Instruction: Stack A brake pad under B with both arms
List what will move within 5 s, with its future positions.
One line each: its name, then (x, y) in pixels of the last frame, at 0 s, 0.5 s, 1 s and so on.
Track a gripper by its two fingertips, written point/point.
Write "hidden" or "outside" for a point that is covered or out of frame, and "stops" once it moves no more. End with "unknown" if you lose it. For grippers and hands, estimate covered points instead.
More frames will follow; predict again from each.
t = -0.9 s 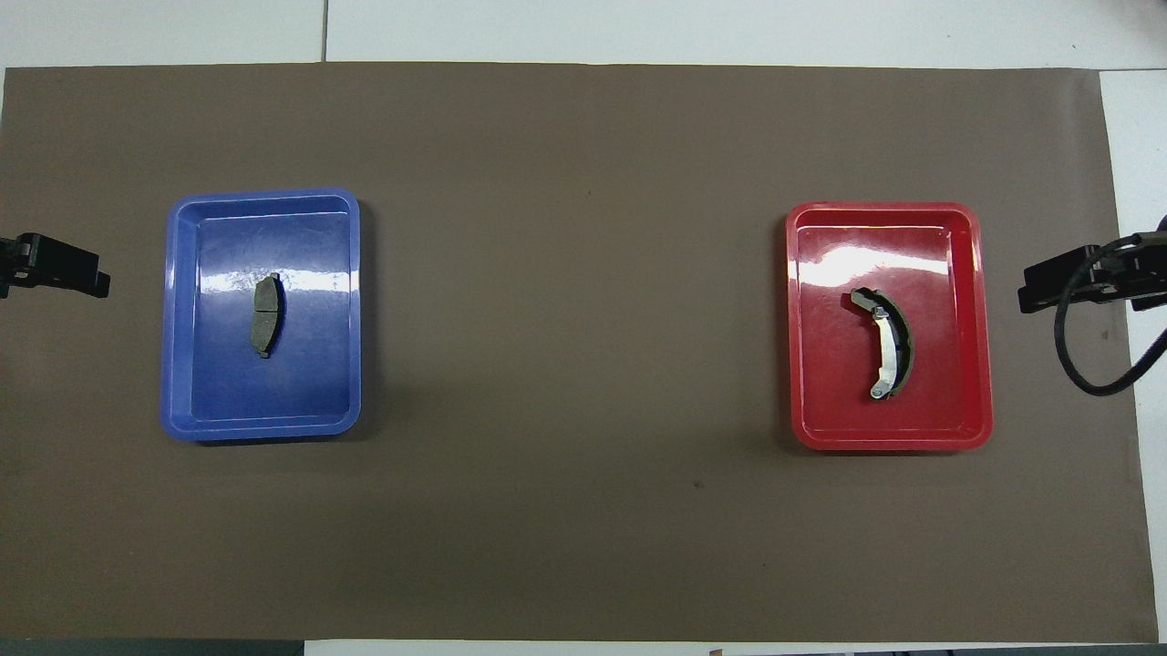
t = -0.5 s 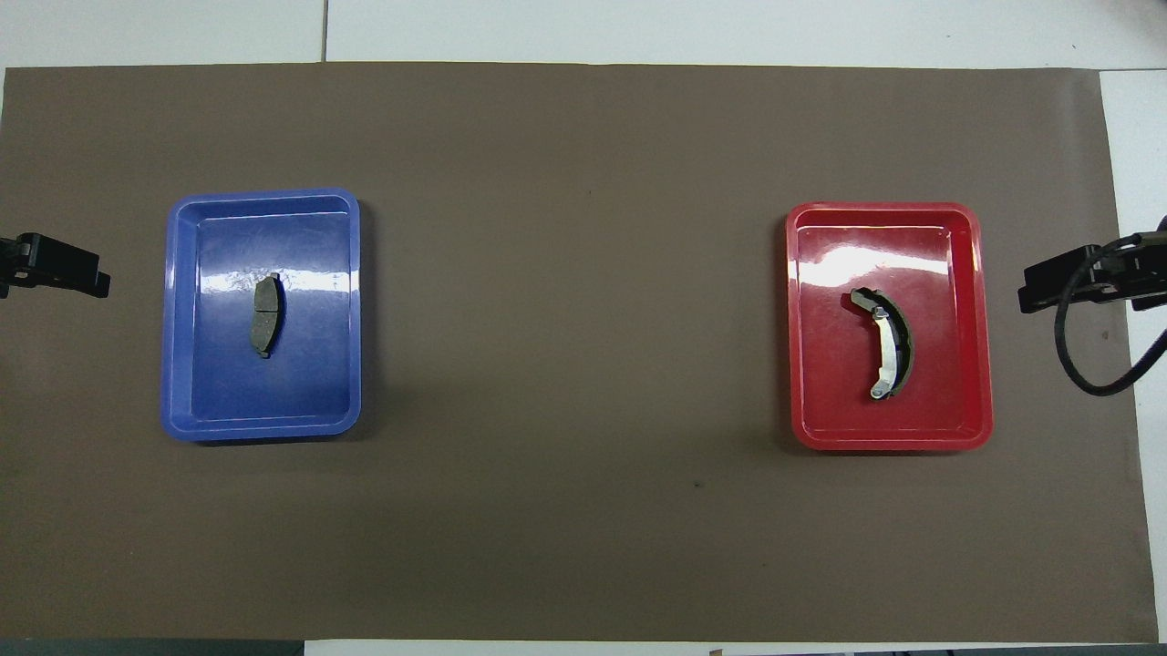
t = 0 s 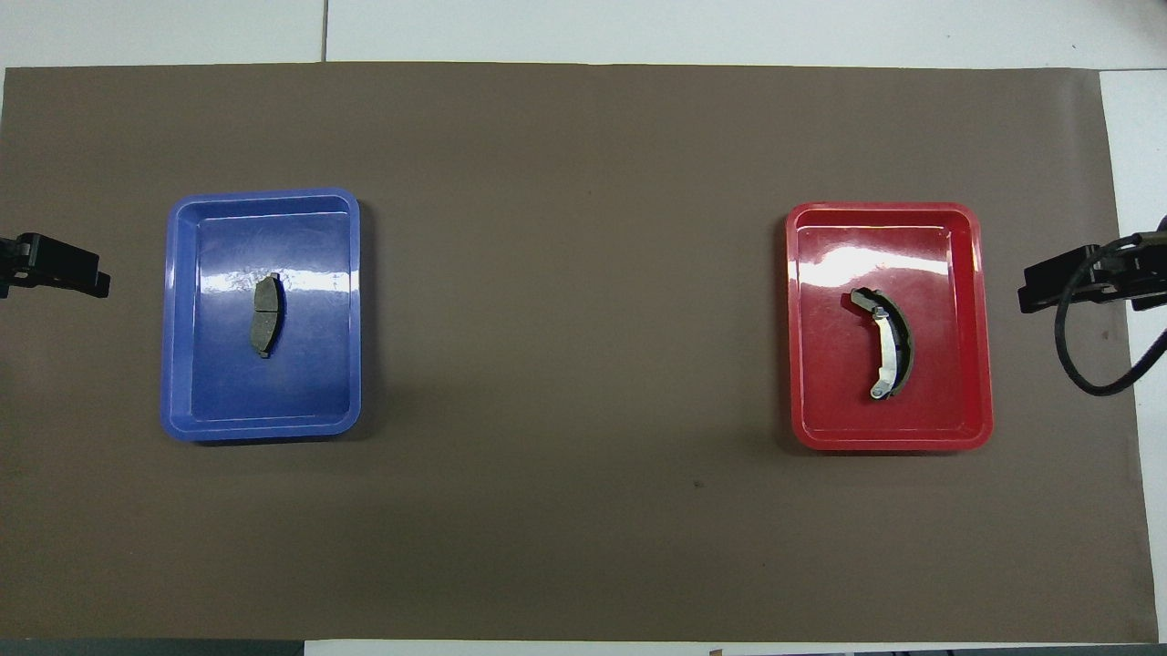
small dark brake pad: (268, 315) (268, 315) (268, 315) (268, 315) (268, 315) (268, 311) (371, 311) hidden (554, 324) stops
robot's left gripper: (90, 283)/outside (90, 283)/outside (146, 275)/(58, 274) (265, 316)/(197, 311) (289, 323)/(230, 320) (269, 316)/(242, 315) (375, 295)/(345, 294) (531, 321)/(503, 321) (577, 316)/(526, 316) (407, 293)/(331, 297) (187, 287)/(101, 293)
robot's right gripper: (1137, 297)/(1031, 299) (1137, 297)/(1031, 299) (1137, 297)/(1031, 299) (1137, 297)/(1031, 299) (1122, 295)/(1019, 297) (1029, 316)/(945, 318) (931, 316)/(862, 321) (919, 327)/(856, 336) (918, 336)/(857, 344) (909, 338)/(855, 345) (896, 340)/(868, 344)

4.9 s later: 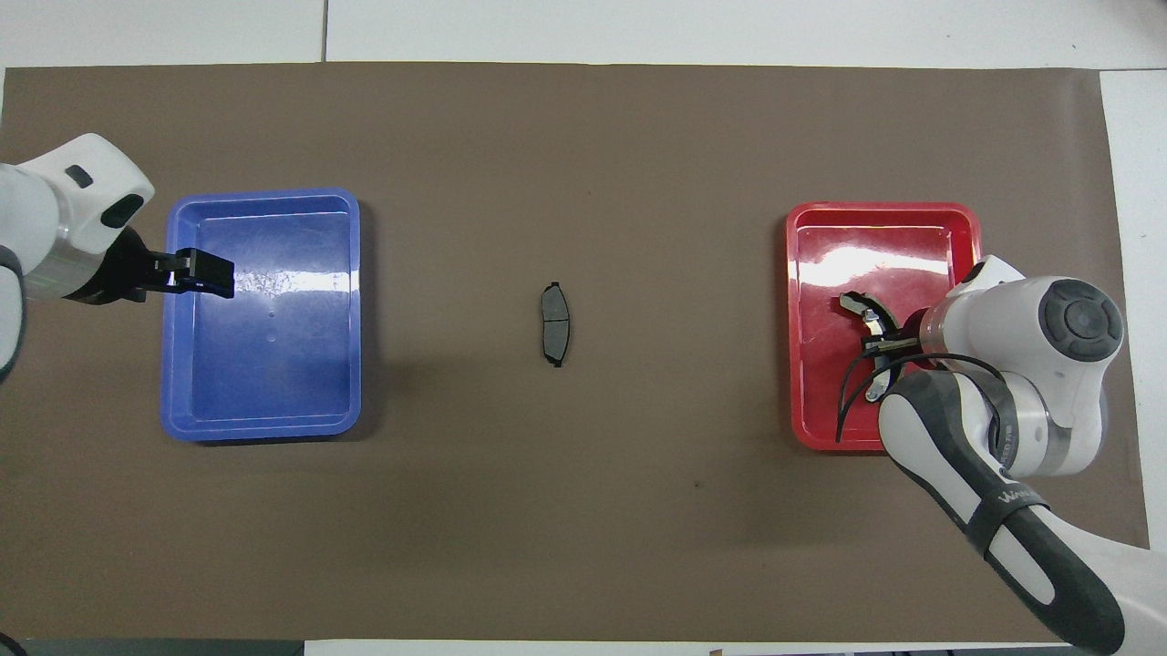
curved silver and black brake shoe: (875, 344) (877, 322) (755, 312) (646, 320) (567, 325) stops
robot's left gripper: (217, 284)/(133, 289) (108, 288)/(10, 293) stops
robot's right gripper: (895, 340)/(866, 344) (899, 316)/(869, 320) (774, 313)/(742, 317) (635, 329)/(604, 329) (591, 323)/(561, 320) (586, 327)/(557, 324) (585, 330)/(557, 328) (585, 328)/(554, 326) (613, 314)/(549, 310) (820, 254)/(743, 253) (983, 290)/(896, 284)

